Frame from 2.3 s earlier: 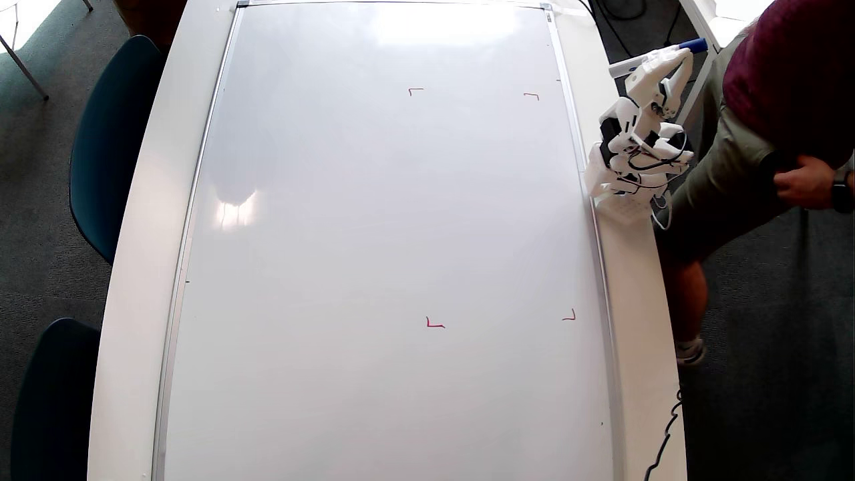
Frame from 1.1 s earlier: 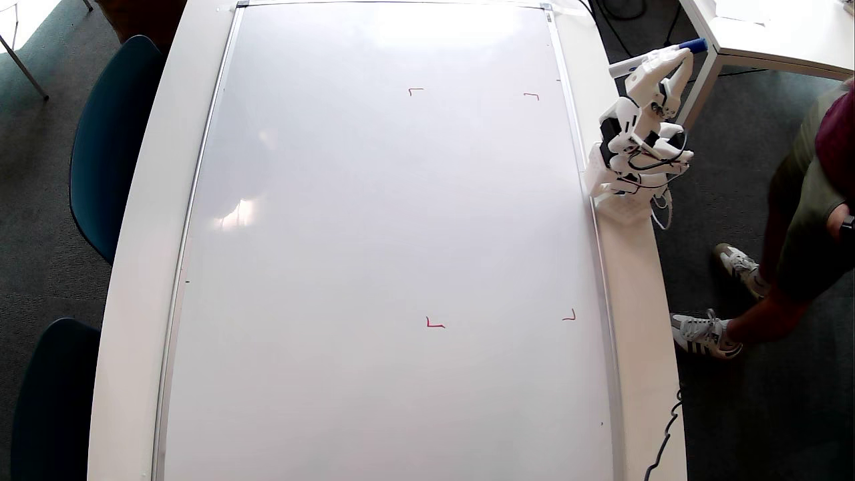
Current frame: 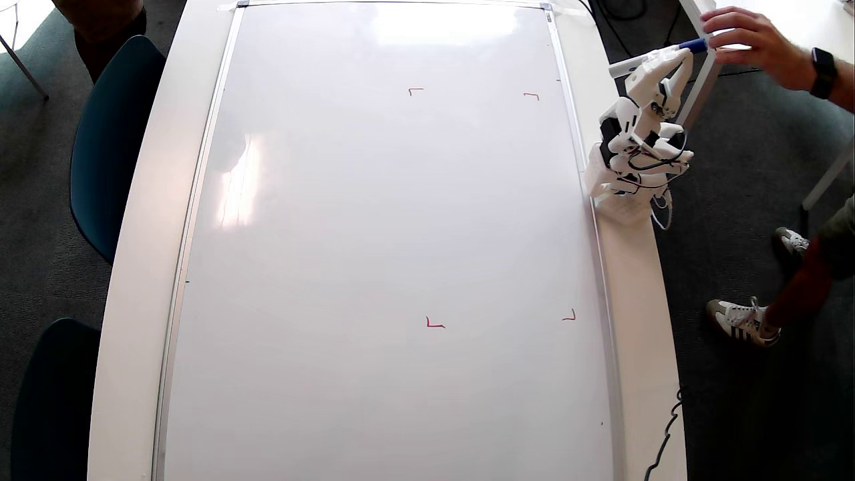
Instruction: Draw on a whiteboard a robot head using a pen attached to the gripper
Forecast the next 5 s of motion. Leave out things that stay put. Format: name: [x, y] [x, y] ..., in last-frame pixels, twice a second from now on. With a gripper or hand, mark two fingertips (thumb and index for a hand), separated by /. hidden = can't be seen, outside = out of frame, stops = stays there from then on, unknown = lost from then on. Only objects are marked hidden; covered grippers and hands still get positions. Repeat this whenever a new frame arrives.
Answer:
whiteboard marker pen: [652, 59] [652, 59] [653, 59] [653, 59] [652, 59] [652, 59] [652, 59] [652, 59] [651, 55] [654, 38] [645, 12]
blue marker cap: [693, 47] [693, 47] hidden hidden [778, 56] hidden hidden [848, 20] stops
white robot gripper: [684, 49]/[691, 53] [685, 51]/[692, 55] [687, 51]/[693, 56] [687, 51]/[693, 55] [686, 50]/[693, 54] [685, 49]/[691, 53] [684, 49]/[691, 53] [684, 49]/[691, 53] [685, 43]/[691, 47] [681, 23]/[689, 26] [675, 0]/[685, 0]
hand on the right: [713, 56]/[705, 41] [695, 61]/[685, 47] [703, 61]/[692, 51] [699, 64]/[692, 53] [746, 67]/[739, 56] outside outside [847, 29]/[844, 17] outside outside outside
hand on the left: outside outside outside [660, 61]/[623, 57] [680, 61]/[645, 46] outside outside outside outside outside outside

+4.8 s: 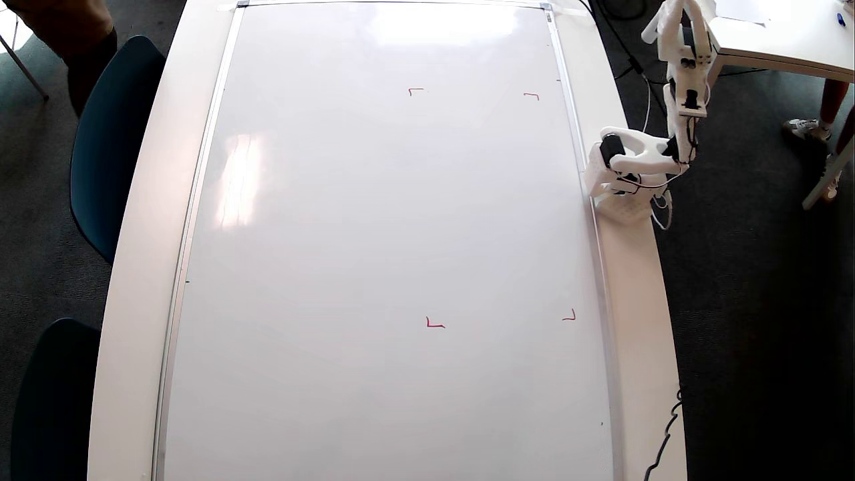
whiteboard marker pen: [660, 17] [623, 5] [548, 40] [485, 123] [452, 197] [441, 242] [444, 252] [447, 261] [474, 257] [508, 250] [526, 240]
white robot gripper: [675, 0]/[685, 0] outside [530, 49]/[536, 56] [464, 163]/[468, 169] [450, 236]/[455, 242] [448, 274]/[454, 279] [453, 282]/[458, 287] [457, 290]/[463, 295] [485, 283]/[491, 288] [520, 273]/[526, 279] [538, 263]/[544, 268]

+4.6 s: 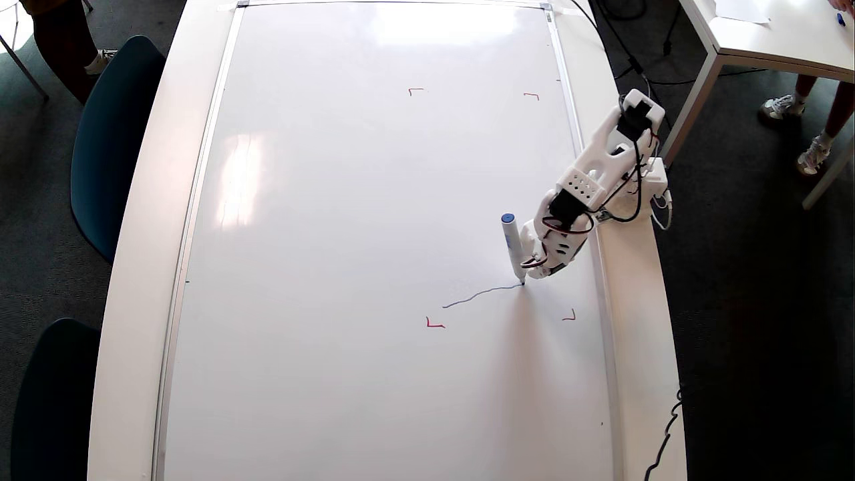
whiteboard marker pen: [514, 249] [529, 238] [537, 220] [534, 190] [529, 164] [526, 142] [525, 125] [523, 116] [519, 112] [502, 108] [464, 106]
white robot gripper: [526, 271]/[533, 277] [541, 260]/[547, 266] [548, 243]/[555, 249] [545, 216]/[551, 221] [539, 192]/[545, 196] [535, 170]/[540, 175] [533, 153]/[539, 158] [531, 146]/[537, 149] [527, 142]/[532, 146] [510, 137]/[515, 141] [470, 137]/[475, 141]

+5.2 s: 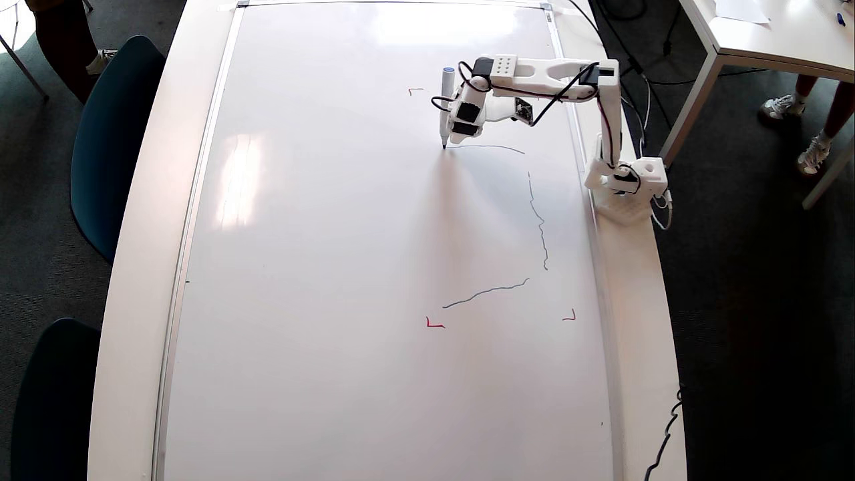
whiteboard marker pen: [446, 107] [446, 143] [445, 180] [447, 215] [453, 249] [465, 226] [476, 219] [473, 221] [466, 224] [458, 219] [462, 203]
white robot gripper: [450, 138]/[456, 142] [450, 175]/[456, 180] [450, 213]/[456, 218] [453, 249]/[458, 254] [460, 282]/[465, 287] [473, 260]/[478, 265] [485, 250]/[491, 256] [481, 253]/[487, 258] [473, 256]/[479, 262] [464, 253]/[469, 258] [472, 235]/[477, 240]

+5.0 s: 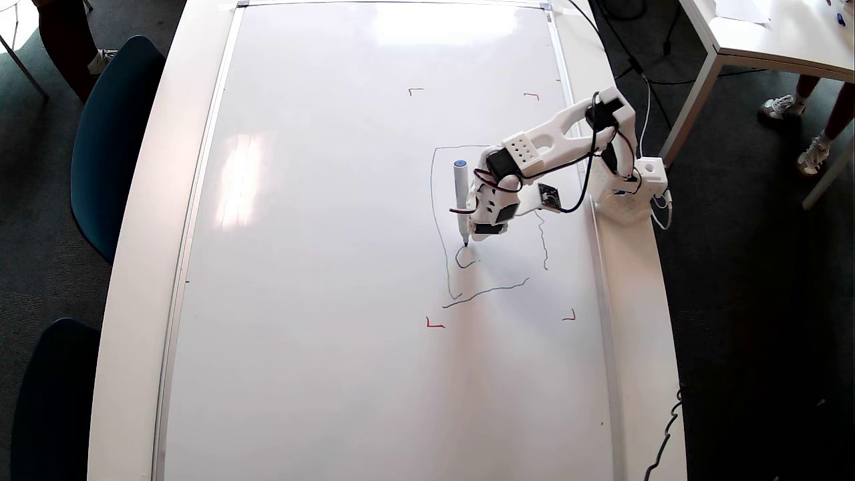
whiteboard marker pen: [462, 203] [478, 198] [480, 211] [475, 220] [473, 181] [468, 164] [462, 169] [452, 167] [451, 151] [472, 151] [480, 165]
white robot gripper: [472, 235]/[477, 240] [488, 228]/[493, 234] [490, 242]/[496, 247] [485, 252]/[490, 258] [478, 215]/[483, 220] [473, 197]/[478, 202] [468, 201]/[474, 207] [458, 199]/[463, 204] [458, 183]/[463, 188] [479, 182]/[484, 188] [489, 196]/[494, 201]

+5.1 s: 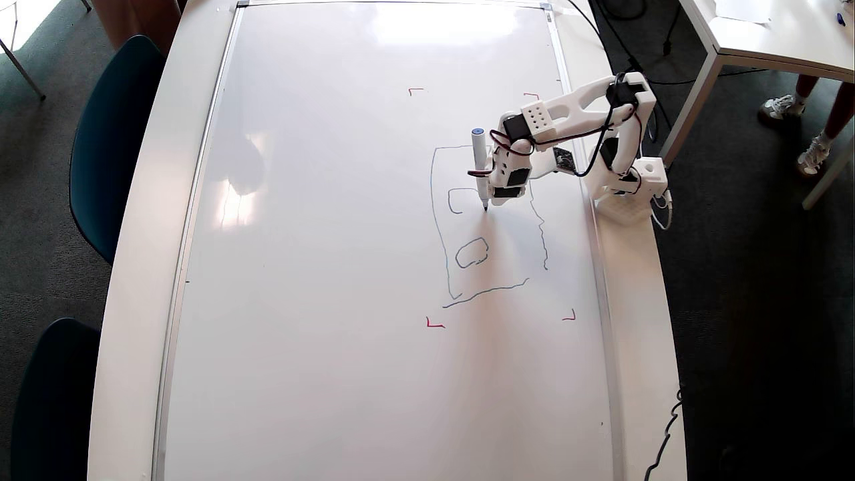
whiteboard marker pen: [481, 168] [468, 171] [474, 172] [481, 172] [482, 178] [482, 184] [482, 188] [483, 181] [491, 178] [500, 181] [493, 184]
white robot gripper: [490, 199]/[496, 204] [474, 203]/[480, 208] [481, 204]/[486, 210] [488, 206]/[493, 211] [489, 210]/[495, 216] [490, 216]/[495, 221] [490, 219]/[495, 224] [490, 211]/[495, 217] [501, 208]/[506, 213] [509, 210]/[515, 216] [502, 214]/[508, 219]

